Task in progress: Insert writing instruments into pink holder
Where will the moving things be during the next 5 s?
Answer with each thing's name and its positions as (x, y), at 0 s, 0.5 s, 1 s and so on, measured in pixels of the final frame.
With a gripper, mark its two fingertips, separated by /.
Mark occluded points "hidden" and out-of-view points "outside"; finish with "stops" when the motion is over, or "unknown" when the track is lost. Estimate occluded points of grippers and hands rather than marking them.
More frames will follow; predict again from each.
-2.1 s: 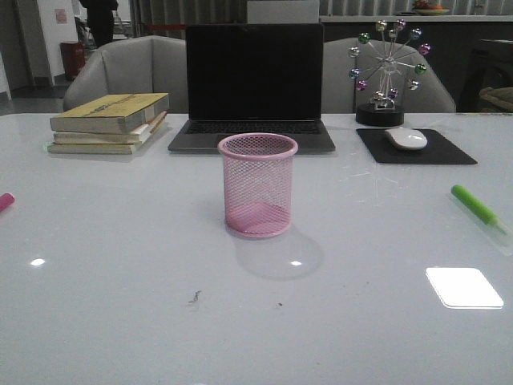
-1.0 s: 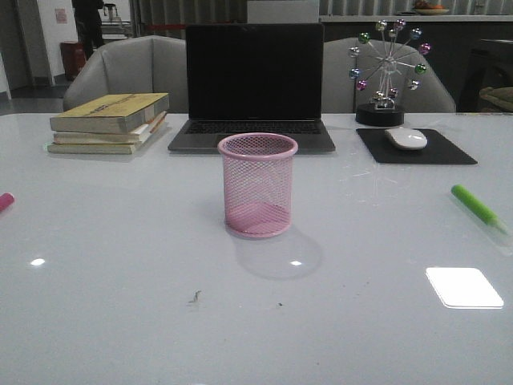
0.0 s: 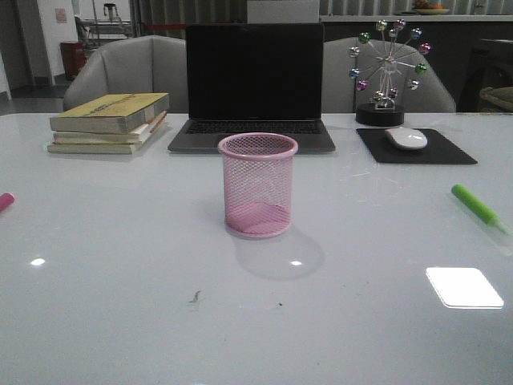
robot's right gripper: outside outside outside outside outside outside outside (499, 186)/outside (485, 198)/outside (469, 221)/(500, 223) (479, 229)/(504, 230)

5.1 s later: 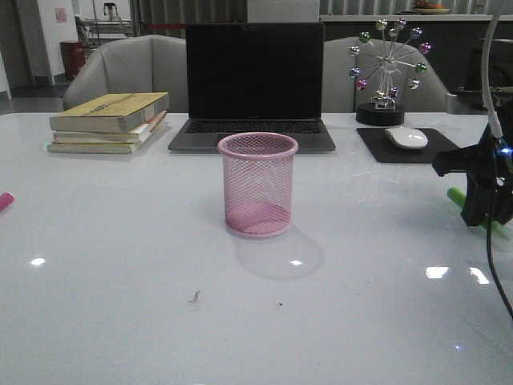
green highlighter pen: (478, 213) (402, 113) (331, 36) (289, 61) (255, 86) (253, 138) (252, 168) stops
robot's right gripper: (480, 230)/(505, 231) (419, 158)/(441, 158) (300, 13)/(322, 13) (228, 74)/(250, 70) (247, 95)/(269, 91) (246, 111)/(273, 106) outside outside outside outside outside

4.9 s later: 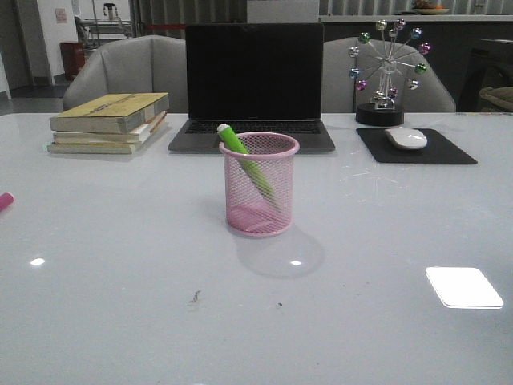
robot's left gripper: outside outside outside outside outside outside outside outside/(3, 214) outside/(5, 212) outside/(7, 216) outside/(7, 221)

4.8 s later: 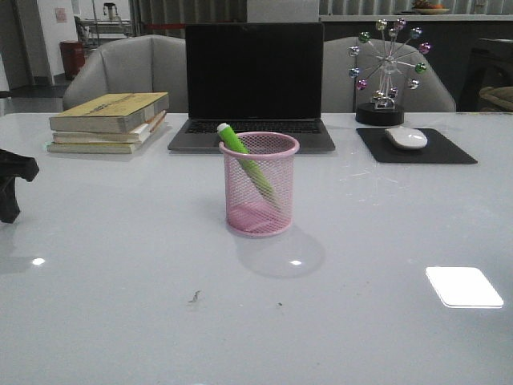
pink highlighter pen: hidden (7, 204) (99, 118) (191, 31) (230, 37) (258, 61) (278, 95) (267, 159) (265, 171) stops
robot's left gripper: outside/(11, 222) outside/(5, 221) (75, 135)/(90, 136) (205, 11)/(219, 10) (299, 18)/(315, 16) (293, 57)/(310, 56) (288, 79)/(305, 78) (274, 92)/(300, 91) (227, 44)/(253, 40) outside outside

